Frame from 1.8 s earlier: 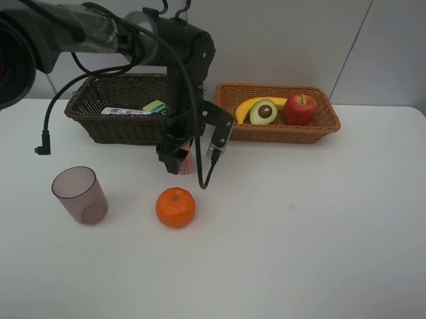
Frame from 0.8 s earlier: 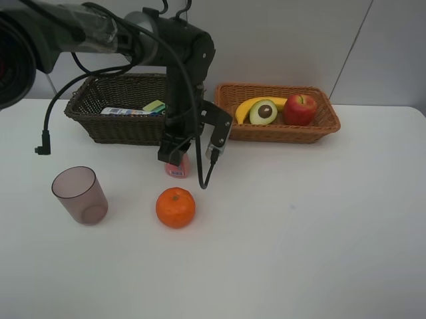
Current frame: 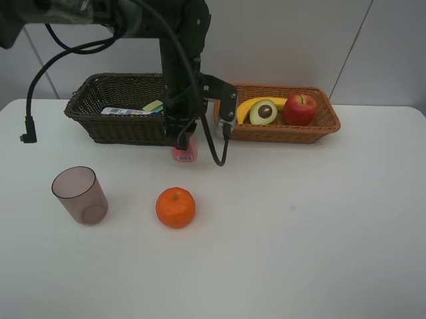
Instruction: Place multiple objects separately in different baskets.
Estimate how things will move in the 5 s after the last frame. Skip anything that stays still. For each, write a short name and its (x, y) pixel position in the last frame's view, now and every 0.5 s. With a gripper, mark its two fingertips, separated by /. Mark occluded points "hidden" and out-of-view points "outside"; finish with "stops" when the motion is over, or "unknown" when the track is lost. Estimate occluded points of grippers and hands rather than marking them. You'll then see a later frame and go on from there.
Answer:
pink bottle with white cap: (183, 144) (176, 115) (155, 80) (122, 57) (121, 65) (127, 86) (131, 92) (131, 95) (131, 98) stops
black robot gripper: (182, 150)/(186, 140) (177, 120)/(180, 110) (157, 85)/(160, 76) (121, 65)/(127, 56) (116, 77)/(124, 67) (122, 97)/(129, 87) (126, 103)/(133, 92) (127, 105)/(133, 94) (131, 107)/(132, 95) (134, 108)/(128, 94) (134, 105)/(126, 90)

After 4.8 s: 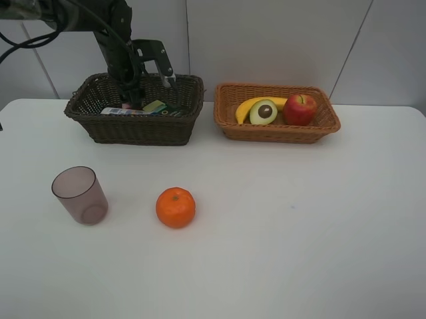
black robot gripper: (135, 108)/(127, 93) (134, 101)/(124, 87) (130, 93)/(119, 81) (118, 85)/(108, 72) (111, 81)/(99, 67) (99, 93)/(87, 76) (69, 134)/(58, 114) (61, 177)/(50, 160) (61, 189)/(51, 173) (67, 193)/(61, 178) (74, 196)/(71, 183)

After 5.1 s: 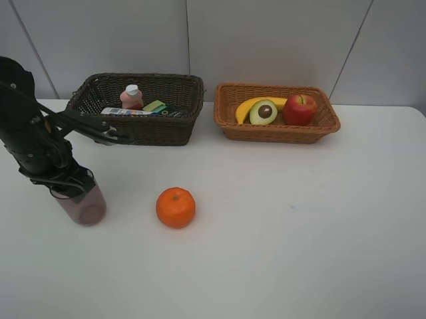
translucent purple cup: (79, 196) (79, 196) (79, 195) (78, 182) (85, 143) (99, 93) (119, 55) (146, 61) (158, 75) (164, 84) (164, 87)
black robot gripper: (76, 197)/(73, 184) (72, 198)/(73, 187) (69, 197)/(72, 188) (66, 183)/(70, 174) (74, 143)/(77, 134) (88, 92)/(90, 84) (107, 58)/(110, 52) (138, 70)/(140, 62) (153, 86)/(156, 78) (160, 96)/(163, 88) (160, 98)/(164, 90)

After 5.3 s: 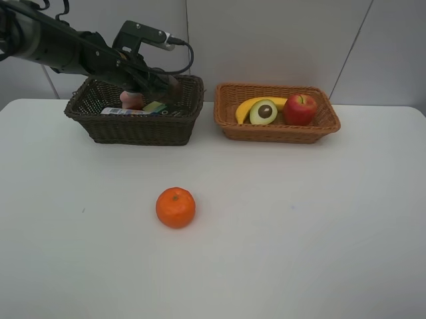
translucent purple cup: (164, 87) (164, 94) (171, 97) (175, 98) stops
black robot gripper: (160, 98)/(164, 90) (160, 101)/(167, 89) (160, 99)/(168, 84) (165, 95)/(169, 80) (171, 91)/(170, 75) (178, 87)/(170, 70) (190, 115)/(175, 96) (201, 154)/(177, 130) (200, 180)/(173, 156) (198, 204)/(168, 180) (191, 215)/(163, 190)

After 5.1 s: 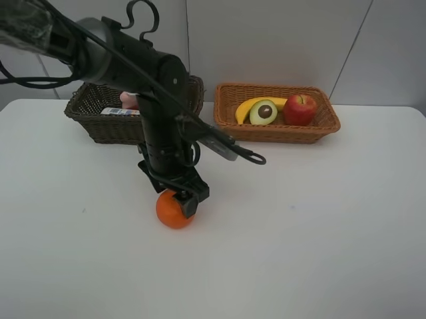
orange: (176, 207) (176, 207) (176, 207) (177, 209) (175, 212) (185, 192) (204, 155) (234, 102) (258, 75) (272, 65) (275, 72)
black robot gripper: (189, 217)/(162, 193) (186, 226)/(160, 200) (185, 227)/(160, 201) (187, 228)/(162, 203) (186, 230)/(160, 206) (197, 209)/(170, 186) (219, 171)/(190, 150) (252, 115)/(221, 99) (275, 86)/(247, 71) (283, 82)/(263, 59) (281, 93)/(269, 64)

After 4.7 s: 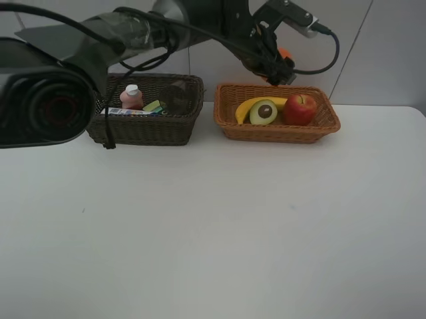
orange: (276, 64) (274, 79) (274, 86) (274, 86) (273, 87) (272, 89) (272, 89) (270, 91) (264, 97) (253, 108) (243, 119)
black robot gripper: (284, 84)/(269, 56) (279, 99)/(268, 70) (277, 107)/(268, 78) (277, 107)/(268, 78) (275, 108)/(268, 78) (273, 110)/(268, 80) (273, 110)/(268, 80) (272, 112)/(267, 81) (273, 112)/(266, 80) (274, 110)/(265, 77) (275, 108)/(265, 74)

